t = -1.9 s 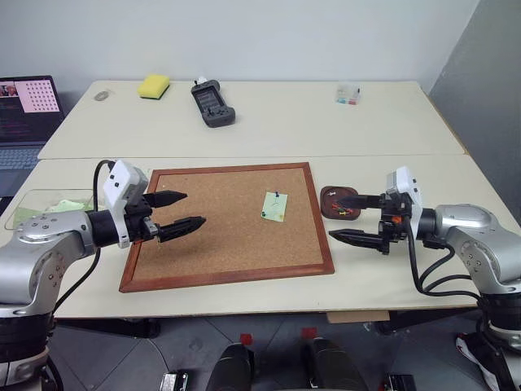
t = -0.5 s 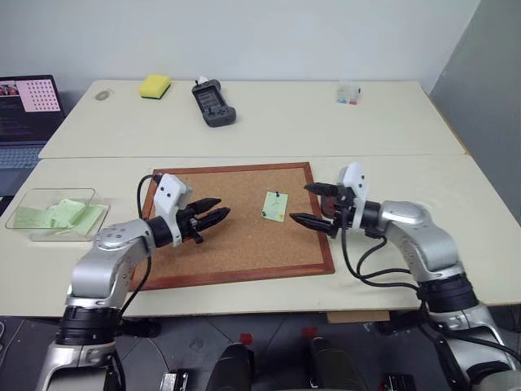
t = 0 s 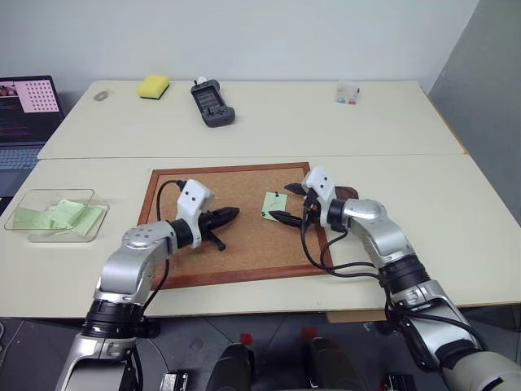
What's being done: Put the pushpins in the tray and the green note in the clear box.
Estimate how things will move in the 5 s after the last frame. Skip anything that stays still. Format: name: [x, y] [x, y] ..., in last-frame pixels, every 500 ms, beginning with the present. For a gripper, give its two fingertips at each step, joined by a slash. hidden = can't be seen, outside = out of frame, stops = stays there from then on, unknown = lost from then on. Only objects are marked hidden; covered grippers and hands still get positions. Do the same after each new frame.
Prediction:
blue pushpin: [277, 194] [277, 194] [277, 194] hidden hidden hidden hidden hidden hidden hidden [343, 199]
left gripper: [238, 209]/[240, 210] [242, 218]/[243, 219] stops
right gripper: [283, 187]/[269, 213] [277, 187]/[262, 207] [274, 191]/[270, 195] [276, 181]/[273, 184] [289, 170]/[287, 173] [340, 186]/[338, 189] [345, 191]/[342, 193] [342, 192]/[333, 197] [341, 179]/[321, 193] [303, 193]/[290, 219] [279, 203]/[268, 228]

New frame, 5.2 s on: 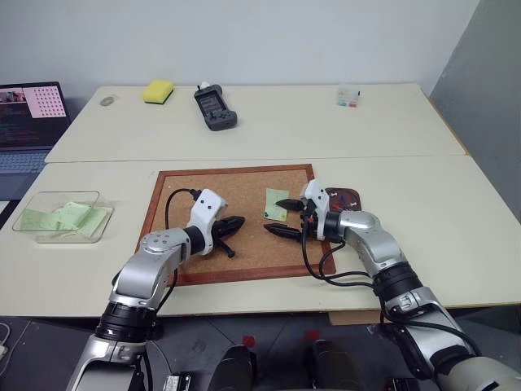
yellow pushpin: [282, 218] [282, 218] hidden hidden hidden hidden hidden hidden hidden hidden [339, 201]
right gripper: [275, 204]/[263, 226] [275, 210]/[270, 218] [275, 205]/[273, 208] [298, 178]/[296, 180] [361, 163]/[359, 166] [350, 182]/[348, 185] [347, 184]/[345, 186] [347, 184]/[345, 187] [343, 188]/[335, 193] [331, 191]/[319, 203] [316, 191]/[303, 215]

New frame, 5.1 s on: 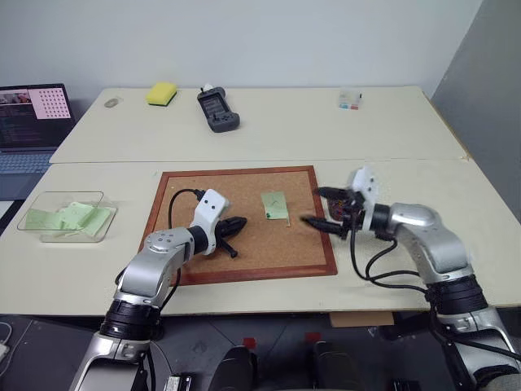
green paper note: [274, 204] [274, 204] [273, 203] [275, 201] [284, 194] [284, 186] [281, 181] [282, 178] [278, 176] [271, 178] [285, 198]
left gripper: [246, 218]/[247, 219] [245, 218]/[247, 219] [244, 218]/[246, 220] [244, 217]/[247, 219] [248, 212]/[255, 217] [259, 203]/[271, 212] [267, 189]/[282, 197] [269, 184]/[279, 188] [269, 182]/[272, 184] [265, 183]/[267, 185] [275, 198]/[278, 201]
right gripper: [313, 191]/[300, 218] [270, 208]/[262, 231] [263, 210]/[258, 219] [260, 207]/[259, 209] [263, 193]/[261, 196] [259, 181]/[258, 183] [256, 172]/[255, 175] [258, 169]/[256, 172] [261, 168]/[259, 171] [285, 158]/[283, 160] [329, 160]/[327, 163]

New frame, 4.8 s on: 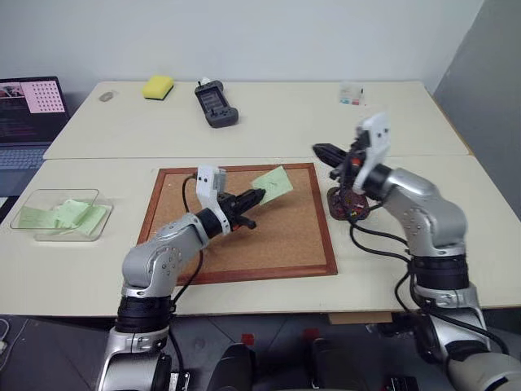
green paper note: [272, 185] [304, 218] [303, 222] [304, 221] [304, 221] [269, 193] [172, 162] [63, 189] [38, 200] [37, 199] [33, 214]
left gripper: [264, 189]/[266, 191] [292, 212]/[295, 214] [291, 218]/[294, 219] [291, 216]/[294, 218] [292, 216]/[295, 218] [258, 191]/[261, 193] [165, 167]/[167, 169] [62, 197]/[65, 198] [36, 208]/[40, 209] [29, 205]/[45, 205] [18, 213]/[56, 195]
right gripper: [314, 145]/[313, 147] [350, 183]/[348, 186] [347, 185]/[344, 187] [347, 185]/[343, 188] [356, 186]/[335, 192] [343, 174]/[323, 192] [304, 172]/[292, 206] [276, 169]/[266, 209] [272, 169]/[261, 208] stops

